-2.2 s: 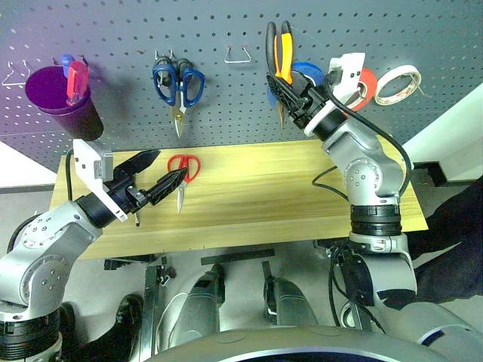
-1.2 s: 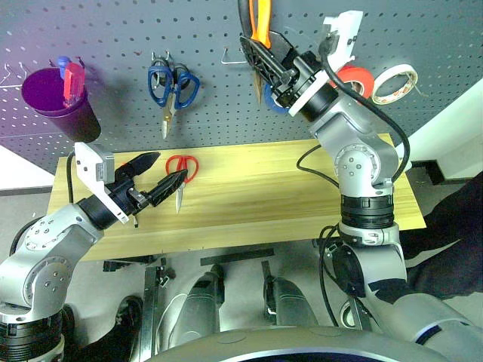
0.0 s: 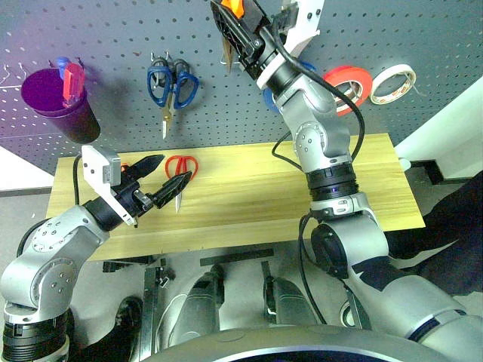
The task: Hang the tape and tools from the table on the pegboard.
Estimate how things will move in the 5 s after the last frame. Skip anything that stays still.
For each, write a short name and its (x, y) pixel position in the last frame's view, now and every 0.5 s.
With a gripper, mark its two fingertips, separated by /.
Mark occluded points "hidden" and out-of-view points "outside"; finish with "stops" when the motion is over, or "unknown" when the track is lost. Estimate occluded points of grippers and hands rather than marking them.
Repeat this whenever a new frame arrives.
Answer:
orange and black pliers: (229, 4) (228, 2) (229, 2) (235, 2) (242, 1) (243, 4) (242, 12) (241, 34) (241, 38) (241, 41) (240, 43)
left gripper: (165, 155)/(192, 172) (165, 155)/(192, 172) (165, 155)/(192, 172) (165, 155)/(192, 172) (165, 155)/(192, 172) (165, 156)/(192, 172) (164, 158)/(192, 174) (162, 138)/(193, 157) (151, 115)/(188, 136) (141, 108)/(181, 127) (137, 107)/(178, 125)
right gripper: (211, 2)/(241, 0) (211, 0)/(241, 0) (212, 0)/(242, 0) (219, 0)/(250, 0) (227, 0)/(258, 0) (224, 1)/(254, 0) (223, 8)/(254, 2) (224, 35)/(254, 30) (226, 42)/(255, 36) (226, 47)/(254, 40) (223, 49)/(254, 41)

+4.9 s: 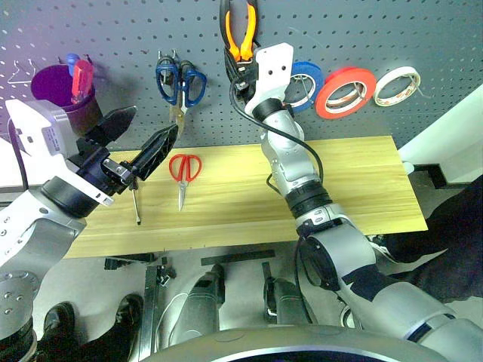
left gripper: (137, 106)/(177, 125) (138, 107)/(179, 126) (143, 106)/(183, 126) (143, 105)/(183, 125) (146, 107)/(185, 127) (138, 164)/(171, 178) (134, 165)/(168, 167) (140, 179)/(176, 183) (151, 181)/(186, 184) (158, 184)/(191, 186) (164, 184)/(196, 186)
right gripper: (225, 49)/(253, 42) (214, 51)/(261, 37) (228, 22)/(275, 10) (226, 0)/(285, 0) (235, 90)/(278, 65) (243, 158)/(263, 134) (251, 170)/(266, 142) (263, 167)/(274, 137) (285, 167)/(291, 134) (288, 181)/(290, 145) (291, 185)/(291, 144)

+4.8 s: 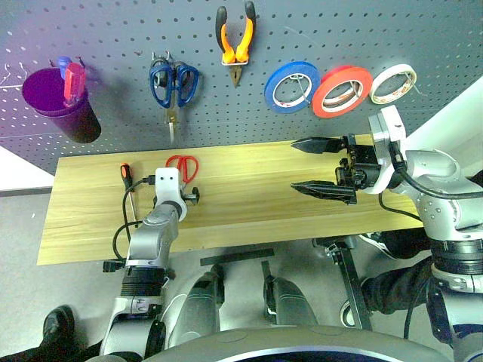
orange and black pliers: (235, 43) (235, 43) (235, 42) (235, 41) (238, 41) (241, 41) (241, 41) (241, 41) (242, 41) (243, 41) (247, 41)
red-handled scissors: (181, 176) (181, 176) (181, 175) (182, 175) (181, 169) (172, 164) (180, 177) (192, 157) (181, 140) (171, 123) (163, 113)
left gripper: (163, 186)/(195, 189) (166, 181)/(198, 183) (170, 183)/(193, 184) (175, 184)/(188, 185) (177, 180)/(186, 181) (167, 176)/(177, 178) (171, 189)/(181, 191) (177, 167)/(189, 174) (164, 151)/(178, 160) (152, 135)/(167, 146) (143, 126)/(160, 138)
right gripper: (291, 185)/(291, 145) (291, 185)/(291, 144) (290, 184)/(290, 143) (289, 183)/(290, 143) (287, 182)/(289, 142) (289, 180)/(290, 139) (291, 175)/(294, 135) (300, 174)/(300, 134) (304, 177)/(302, 137) (307, 180)/(304, 139) (312, 181)/(305, 140)

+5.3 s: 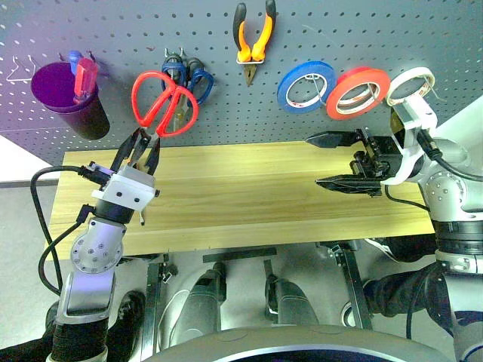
orange and black pliers: (252, 41) (252, 41) (252, 41) (249, 41) (248, 41) (253, 41) (250, 41) (251, 30) (249, 22) (240, 17) (242, 17)
red-handled scissors: (161, 113) (169, 113) (182, 113) (183, 100) (179, 100) (182, 101) (183, 103) (182, 97) (173, 89) (163, 86) (167, 85)
orange and black screwdriver: (137, 184) (137, 184) hidden (135, 184) (135, 184) (137, 184) (136, 184) (134, 181) (130, 178) (125, 179) (131, 177)
left gripper: (141, 127)/(158, 138) (150, 126)/(167, 137) (164, 124)/(179, 134) (155, 113)/(191, 133) (146, 135)/(186, 155) (105, 181)/(144, 184) (100, 176)/(139, 176) (105, 179)/(141, 179) (108, 174)/(145, 172) (111, 170)/(142, 168) (126, 174)/(134, 173)
right gripper: (315, 181)/(306, 140) (334, 172)/(319, 130) (346, 165)/(328, 118) (343, 167)/(327, 123) (337, 176)/(322, 130) (321, 192)/(308, 147) (315, 201)/(304, 158) (314, 208)/(303, 165) (314, 216)/(304, 175) (317, 218)/(308, 177) (318, 217)/(309, 174)

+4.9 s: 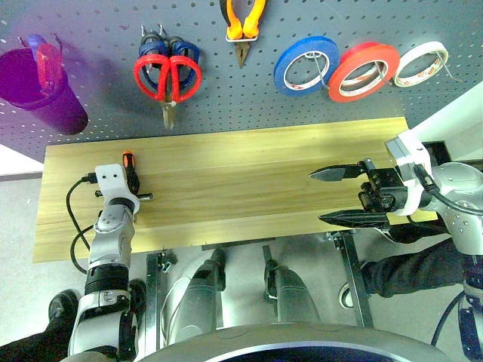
orange and black pliers: (242, 17) (243, 17) (248, 17) (261, 20) (269, 34) (271, 47) (266, 54) (266, 54) (257, 55) (256, 55) (251, 55)
red-handled scissors: (168, 85) (164, 85) (169, 86) (181, 86) (194, 94) (203, 102) (202, 107) (202, 107) (192, 106) (193, 107) (188, 107)
orange and black screwdriver: (131, 177) (128, 178) (119, 181) (115, 186) (118, 152) (114, 99) (81, 30) (72, 6) (84, 5) (88, 33) (76, 46)
left gripper: (127, 174)/(134, 173) (124, 173)/(131, 173) (116, 179)/(124, 178) (111, 183)/(121, 183) (114, 149)/(127, 150) (107, 95)/(124, 98) (72, 20)/(93, 24) (60, 0)/(80, 0) (74, 0)/(91, 0) (81, 26)/(98, 30) (67, 43)/(86, 46)
right gripper: (318, 217)/(309, 175) (318, 213)/(309, 170) (318, 200)/(308, 157) (319, 185)/(308, 144) (319, 178)/(310, 138) (320, 173)/(312, 133) (319, 169)/(312, 130) (316, 173)/(309, 134) (317, 175)/(311, 137) stops

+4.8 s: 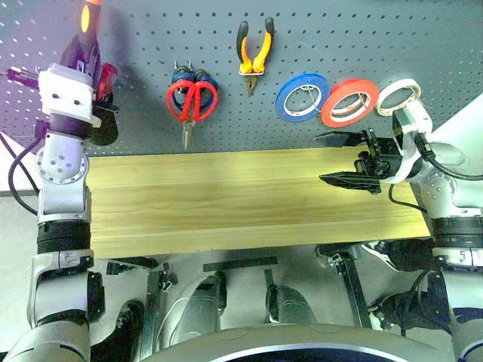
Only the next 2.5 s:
orange and black screwdriver: (86, 39) (60, 56) (54, 60) (67, 92) (77, 95) (90, 94)
left gripper: (78, 35)/(96, 39) (49, 54)/(70, 57) (44, 63)/(65, 64) (25, 69)/(79, 76) (19, 42)/(83, 51) (4, 7)/(66, 9)

